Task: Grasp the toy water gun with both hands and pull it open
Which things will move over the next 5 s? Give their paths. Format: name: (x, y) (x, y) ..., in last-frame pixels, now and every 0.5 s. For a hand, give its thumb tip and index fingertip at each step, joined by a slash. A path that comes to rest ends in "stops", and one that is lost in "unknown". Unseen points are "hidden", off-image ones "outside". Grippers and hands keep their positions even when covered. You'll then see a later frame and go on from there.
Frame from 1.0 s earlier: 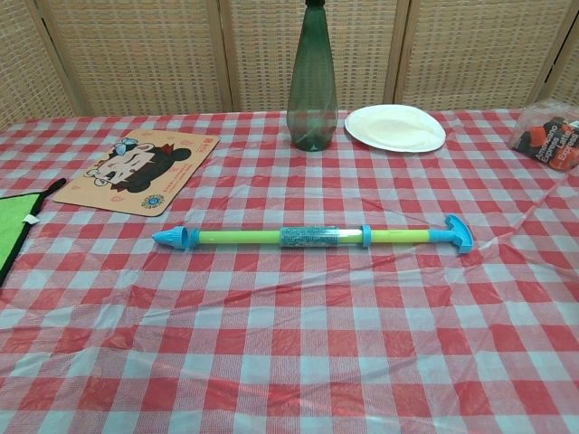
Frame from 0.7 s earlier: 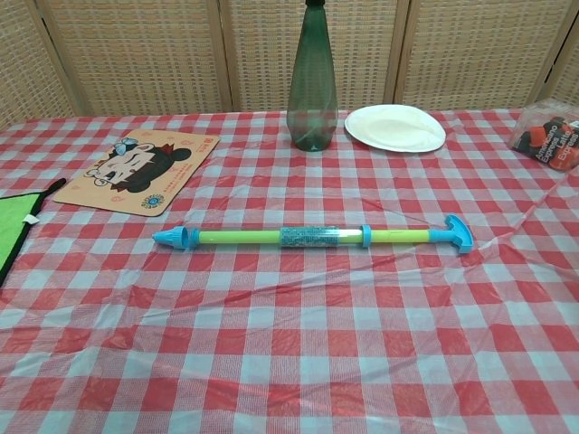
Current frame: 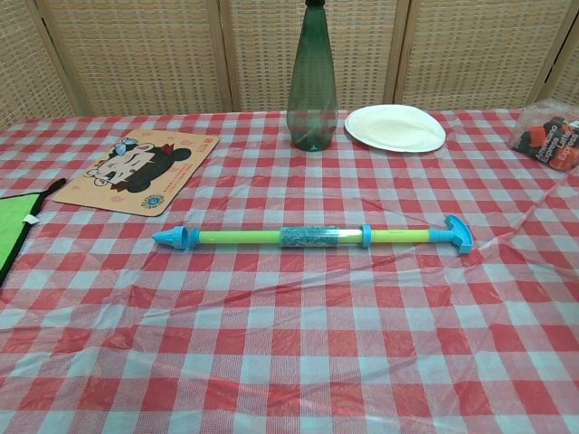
green and blue toy water gun: (313, 236) (313, 236) (313, 236) (313, 236) (313, 237) (310, 236) (296, 215) (291, 167) (289, 143) (291, 133) (295, 121)
left robot hand: outside outside outside outside outside outside outside outside (33, 70)/(50, 33) (86, 117)/(113, 80) (114, 132)/(139, 99)
right robot hand: outside (508, 165)/(490, 116) (446, 196)/(440, 176) (441, 223)/(434, 206) (440, 240)/(435, 224) (439, 244)/(436, 228) (436, 214)/(434, 197) (438, 165)/(437, 147) (435, 141)/(434, 122) (435, 134)/(434, 116) (440, 126)/(439, 108)

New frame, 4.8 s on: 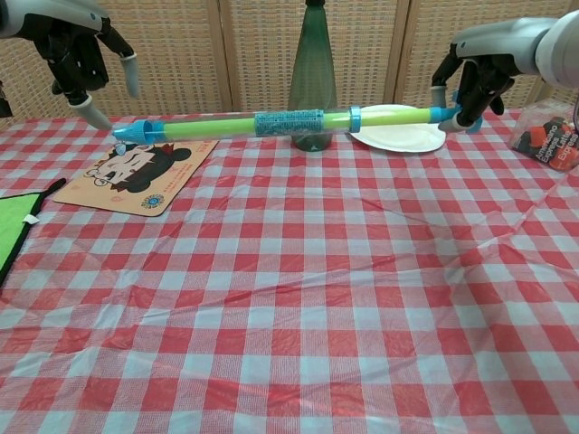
green and blue toy water gun: (295, 122) (294, 119) (292, 117) (289, 116) (292, 116) (292, 120) (289, 124) (286, 131) (289, 132) (303, 184) (314, 224)
left robot hand: (109, 128)/(135, 95) (122, 138)/(144, 104) (134, 146)/(154, 112) (144, 139)/(163, 113) (147, 129)/(162, 111) (128, 135)/(140, 119) (86, 151)/(100, 134) (49, 164)/(65, 146) (46, 163)/(61, 146) (37, 182)/(75, 134) (19, 191)/(71, 110)
right robot hand: (440, 127)/(439, 108) (441, 126)/(440, 107) (441, 125)/(441, 106) (440, 125)/(439, 105) (445, 128)/(445, 108) (462, 127)/(463, 108) (498, 119)/(500, 100) (532, 117)/(534, 98) (542, 120)/(544, 101) (561, 150)/(541, 101) (574, 171)/(537, 99)

